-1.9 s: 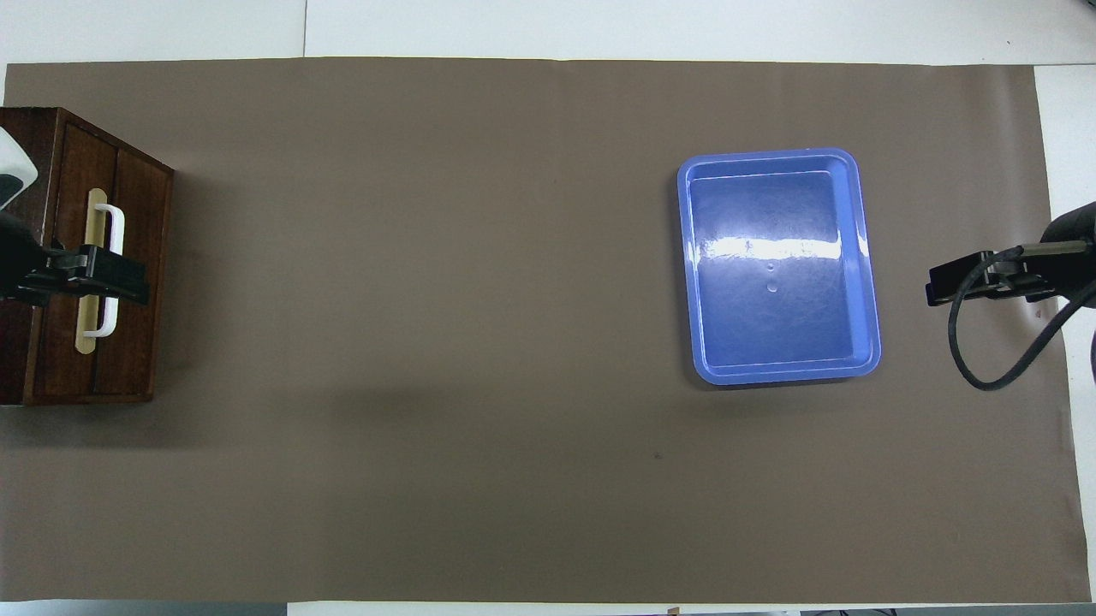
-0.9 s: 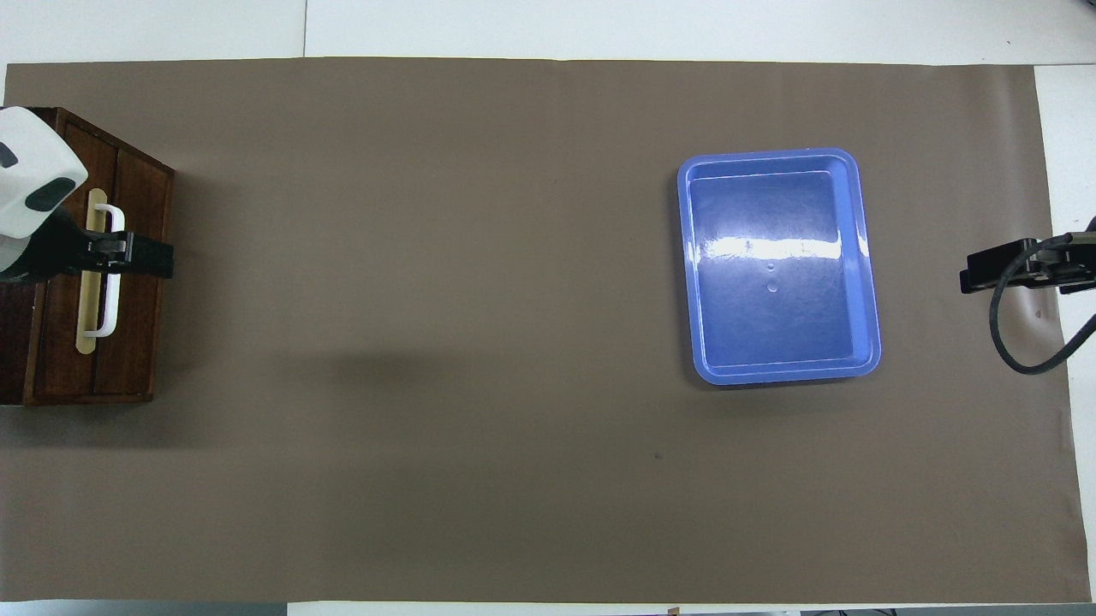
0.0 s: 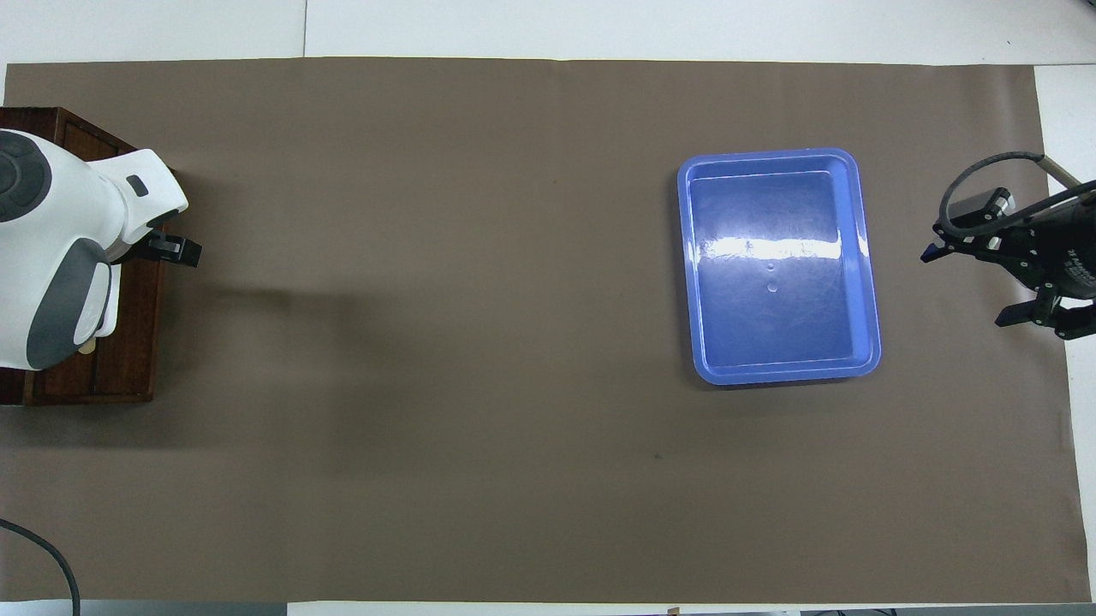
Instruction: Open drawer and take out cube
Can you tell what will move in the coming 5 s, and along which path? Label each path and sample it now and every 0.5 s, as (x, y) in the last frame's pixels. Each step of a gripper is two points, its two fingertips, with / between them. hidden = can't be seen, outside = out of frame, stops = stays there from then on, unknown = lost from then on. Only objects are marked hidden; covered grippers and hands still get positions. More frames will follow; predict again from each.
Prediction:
wooden drawer with white handle: (41, 267) (41, 267) (65, 266) (103, 265) (131, 265) stops
robot's left gripper: (174, 252)/(94, 235) (175, 259)/(98, 243) (214, 254)/(140, 243) (293, 244)/(222, 242) (307, 245)/(235, 246) (272, 206)/(192, 219) (136, 174)/(72, 229) (81, 198)/(51, 270) (109, 232)/(93, 304) (123, 239)/(116, 308) (124, 250)/(122, 292)
robot's right gripper: (1000, 313)/(930, 254) (929, 324)/(889, 246) (839, 308)/(818, 228) (729, 266)/(717, 192) (673, 265)/(664, 193) (666, 268)/(654, 195) (689, 271)/(677, 195) (690, 276)/(678, 200) stops

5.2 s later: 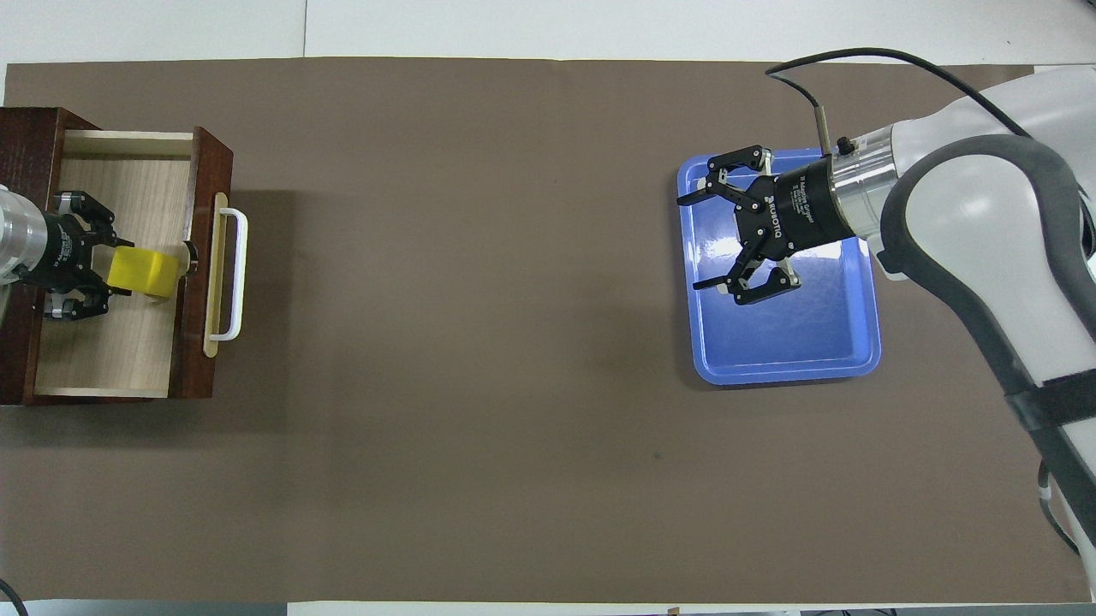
yellow cube: (144, 272) (105, 251) (285, 238) (420, 250) (497, 270) (513, 275) (515, 274) (515, 273) (515, 272) (532, 261) (561, 241)
robot's left gripper: (119, 246)/(117, 288) (92, 221)/(85, 268) (257, 216)/(267, 260) (412, 241)/(429, 284) (471, 252)/(488, 294) (487, 260)/(504, 302) (484, 258)/(502, 300) (481, 256)/(500, 297) (484, 256)/(503, 297) (491, 250)/(510, 291) (402, 229)/(428, 299)
robot's right gripper: (696, 281)/(682, 205) (701, 279)/(681, 201) (682, 271)/(661, 198) (621, 289)/(595, 220) (596, 293)/(570, 224) (564, 297)/(542, 228) (552, 304)/(531, 235) (539, 300)/(523, 236) (522, 294)/(511, 251) (530, 288)/(518, 245) (559, 266)/(550, 223)

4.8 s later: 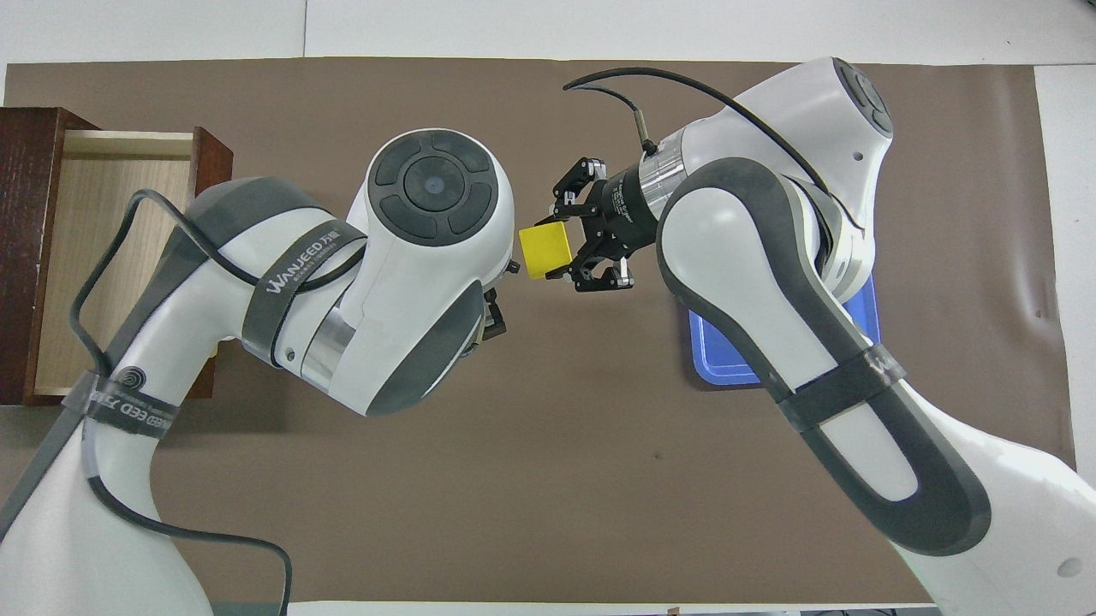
wooden drawer with white handle: (134, 265) (134, 265) (132, 265) (116, 265) (41, 267) stops
yellow cube: (546, 250) (577, 232) (755, 204) (787, 254) (777, 276) stops
robot's left gripper: (456, 240)/(483, 306) (326, 220)/(343, 289) (244, 215)/(242, 283) (196, 212)/(190, 279) (84, 211)/(76, 280) (83, 213)/(72, 282) (96, 221)/(50, 290) (161, 270)/(78, 313) (133, 279)/(38, 300) (150, 288)/(56, 306) (164, 297)/(69, 312)
robot's right gripper: (551, 272)/(541, 229) (629, 234)/(623, 192) (789, 239)/(787, 201) (783, 272)/(782, 237) (776, 292)/(773, 258) (775, 299)/(770, 258) (799, 292)/(788, 230) (917, 298)/(877, 225) (1060, 309)/(974, 271) (1049, 285)/(958, 282) (1004, 279)/(912, 284)

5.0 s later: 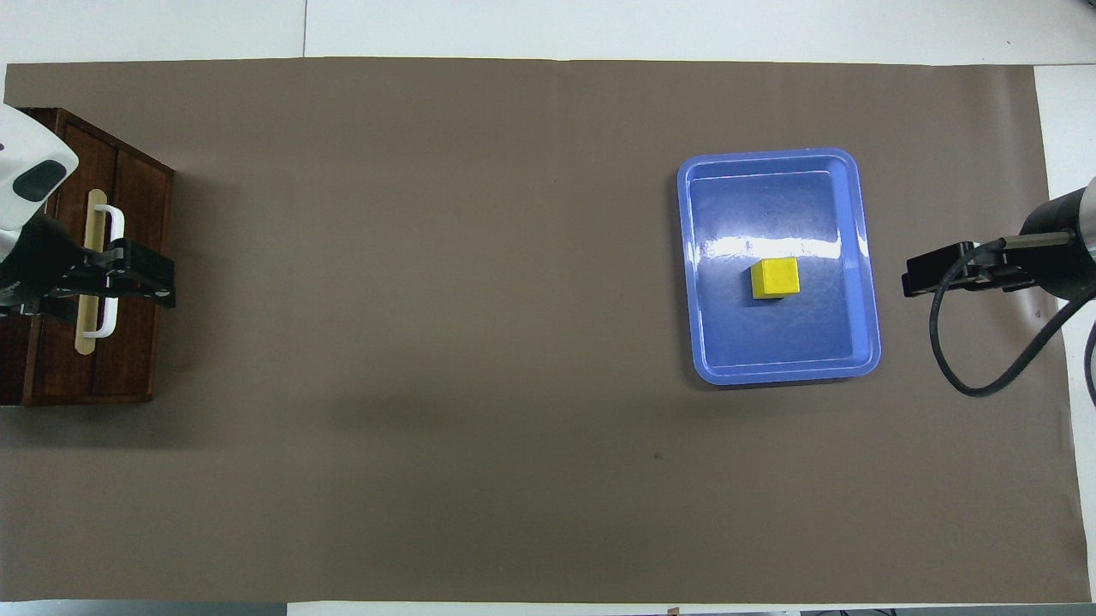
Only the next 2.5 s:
robot's left gripper: (162, 296)/(67, 311) (158, 300)/(62, 311) (129, 296)/(32, 306) (126, 296)/(29, 307) (124, 265)/(29, 276) (130, 263)/(35, 274)
robot's right gripper: (1003, 279)/(911, 284) (1015, 274)/(923, 277) (1040, 279)/(947, 279) (1076, 289)/(981, 284) (1061, 287)/(966, 290) (1052, 290)/(958, 294)

